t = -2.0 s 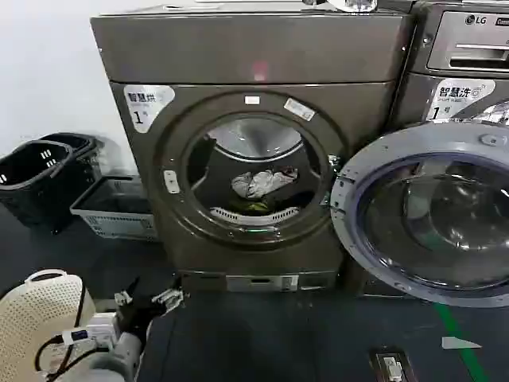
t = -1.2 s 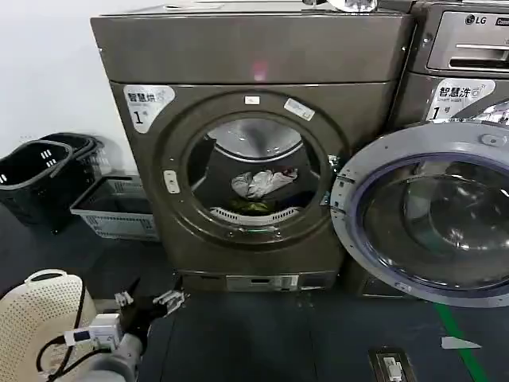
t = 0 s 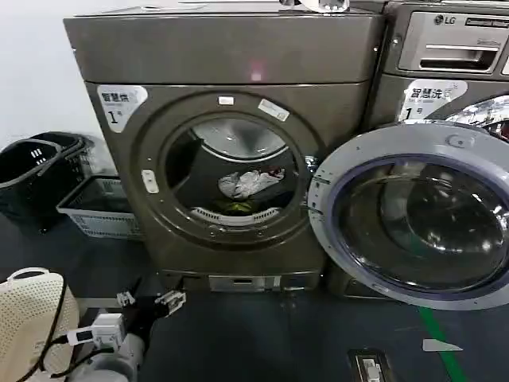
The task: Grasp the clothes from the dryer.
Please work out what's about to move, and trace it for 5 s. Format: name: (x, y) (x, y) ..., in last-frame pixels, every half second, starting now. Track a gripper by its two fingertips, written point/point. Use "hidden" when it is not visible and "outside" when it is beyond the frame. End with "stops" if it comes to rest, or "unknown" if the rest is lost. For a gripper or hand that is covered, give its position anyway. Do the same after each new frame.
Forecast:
yellow-green cloth: (235, 208) (224, 208) (218, 207) (218, 208) (218, 213) (218, 222) (214, 233) (211, 244) (209, 256) (205, 268) (204, 282)

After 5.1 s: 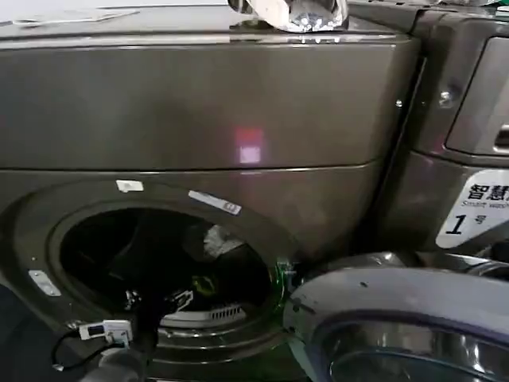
yellow-green cloth: (204, 285) (203, 283) (202, 284) (202, 284) (202, 284) (202, 284) hidden hidden hidden hidden (214, 259)
black two-finger gripper: (149, 275)/(190, 274) (150, 257)/(189, 258) (159, 242)/(193, 253) (176, 232)/(195, 262) (192, 236)/(191, 268) (200, 237)/(196, 270) (203, 248)/(199, 279) (206, 259)/(202, 284) (206, 269)/(204, 278) (204, 264)/(203, 270) (196, 237)/(198, 242)

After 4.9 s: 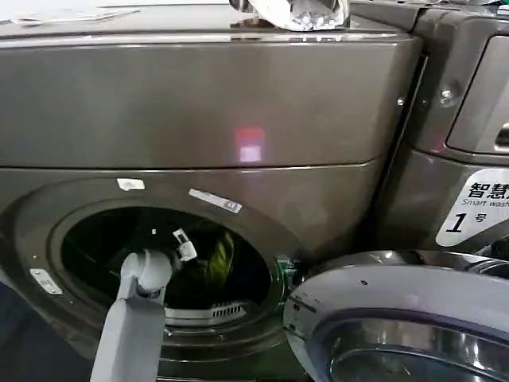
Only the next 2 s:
yellow-green cloth: (216, 262) (206, 247) stops
black two-finger gripper: (199, 241)/(200, 247) (187, 223)/(192, 225) (177, 218)/(183, 219) stops

